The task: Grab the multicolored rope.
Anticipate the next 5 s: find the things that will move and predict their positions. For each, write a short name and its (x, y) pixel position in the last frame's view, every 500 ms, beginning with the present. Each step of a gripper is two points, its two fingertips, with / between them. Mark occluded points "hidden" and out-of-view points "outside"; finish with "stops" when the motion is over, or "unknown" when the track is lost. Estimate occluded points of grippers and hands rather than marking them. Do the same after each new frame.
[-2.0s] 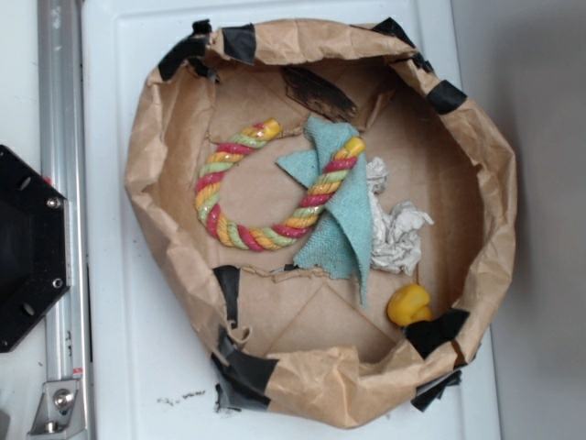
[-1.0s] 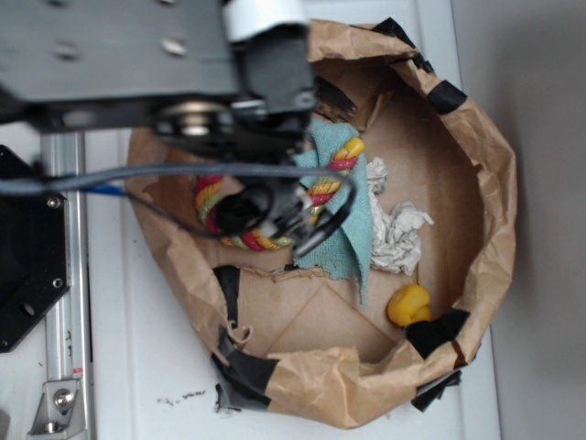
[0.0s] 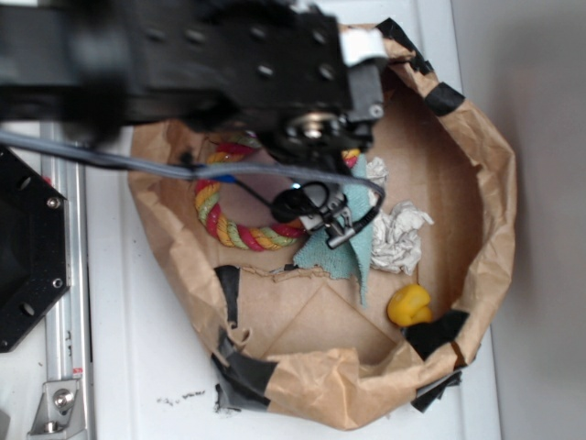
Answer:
multicolored rope: (272, 189) (277, 190) (273, 191) (255, 185) (244, 181) (244, 181) (244, 181) (244, 182) (244, 183) (241, 194) (242, 198)
teal cloth: (334, 206) (346, 210) (346, 210) (343, 209) stops
black robot gripper: (320, 216)/(279, 124) (326, 239)/(295, 154) (316, 226)/(304, 192) (324, 185)/(314, 157) (326, 188)/(319, 147) (300, 226)/(291, 128) (270, 243)/(261, 133) (268, 225)/(261, 148) (266, 206)/(262, 163) (264, 224)/(265, 195) (269, 264)/(267, 170)

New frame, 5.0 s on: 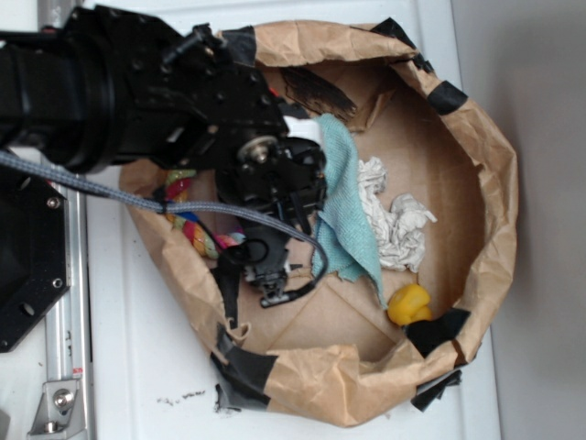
multicolored rope: (242, 198) (248, 196) (246, 194) (237, 195) (223, 198) (234, 193) (233, 196) (233, 196) (233, 196) (232, 198) (223, 207)
black robot gripper: (269, 264)/(267, 170) (306, 272)/(293, 170) (299, 236)/(298, 188) (282, 230)/(280, 195) (258, 231)/(256, 204) (282, 205)/(278, 173) (324, 179)/(315, 124) (283, 223)/(259, 111) (272, 246)/(252, 137) (267, 264)/(255, 160) (230, 280)/(245, 179)

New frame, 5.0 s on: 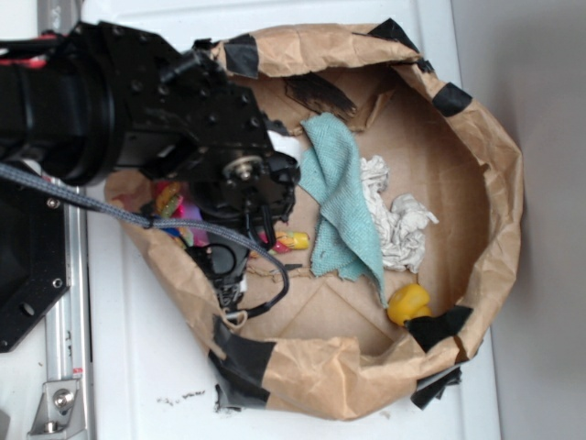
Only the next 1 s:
multicolored rope: (223, 207) (223, 205) (223, 195)
black robot gripper: (230, 280)/(245, 179) (228, 278)/(240, 187) (232, 250)/(241, 203)

